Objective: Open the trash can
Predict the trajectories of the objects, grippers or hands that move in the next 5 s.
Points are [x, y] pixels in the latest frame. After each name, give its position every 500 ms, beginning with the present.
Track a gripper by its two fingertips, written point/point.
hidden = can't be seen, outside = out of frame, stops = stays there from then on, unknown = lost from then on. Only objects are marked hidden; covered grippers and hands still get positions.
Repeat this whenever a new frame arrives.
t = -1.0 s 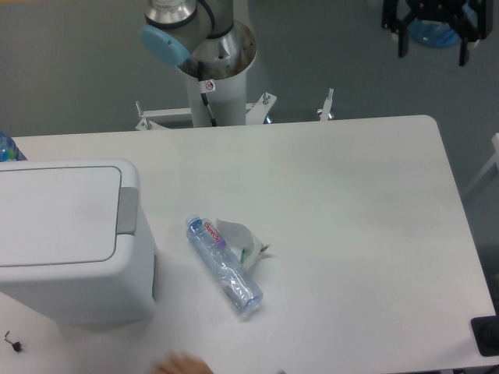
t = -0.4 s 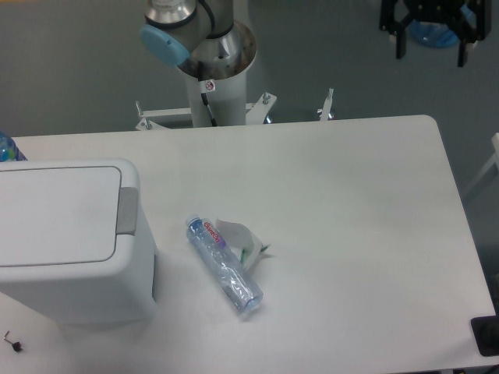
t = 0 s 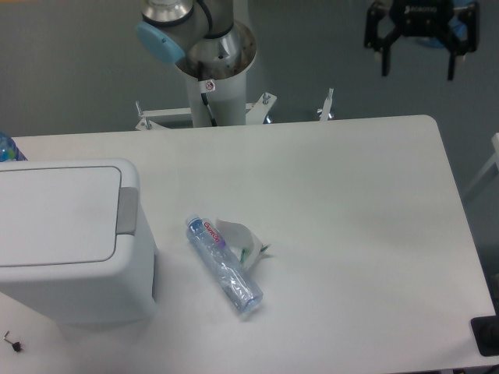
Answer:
gripper: [453, 74]/[392, 71] [401, 123]/[336, 126] [342, 157]/[278, 162] [284, 181]/[222, 183] [241, 212]/[179, 214] [214, 215]/[152, 217] [199, 214]/[138, 214] stops

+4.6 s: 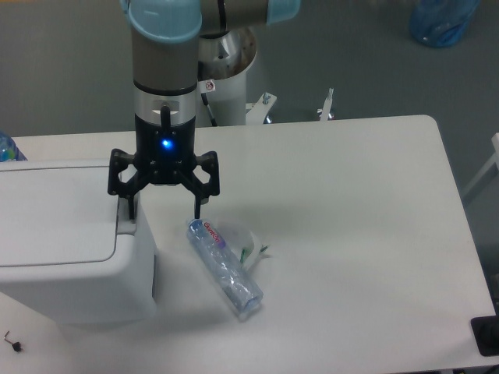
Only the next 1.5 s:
gripper: [195, 215]/[135, 215] [195, 216]/[135, 216] [212, 209]/[148, 211] [318, 168]/[255, 173]

